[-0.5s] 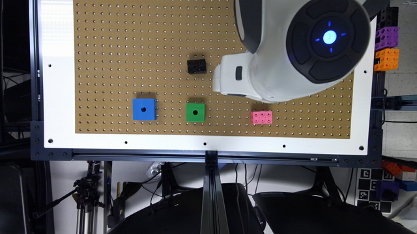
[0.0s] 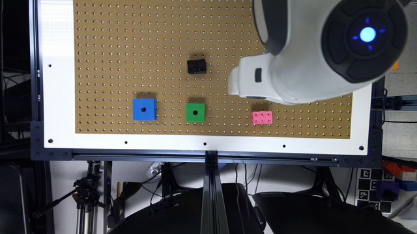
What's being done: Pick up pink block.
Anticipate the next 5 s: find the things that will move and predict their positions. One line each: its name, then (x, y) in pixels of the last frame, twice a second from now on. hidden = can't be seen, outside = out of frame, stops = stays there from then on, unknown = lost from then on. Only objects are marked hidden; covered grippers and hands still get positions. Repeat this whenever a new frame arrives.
gripper: (266, 92) (276, 110) (276, 111) (269, 117) (264, 118) stops

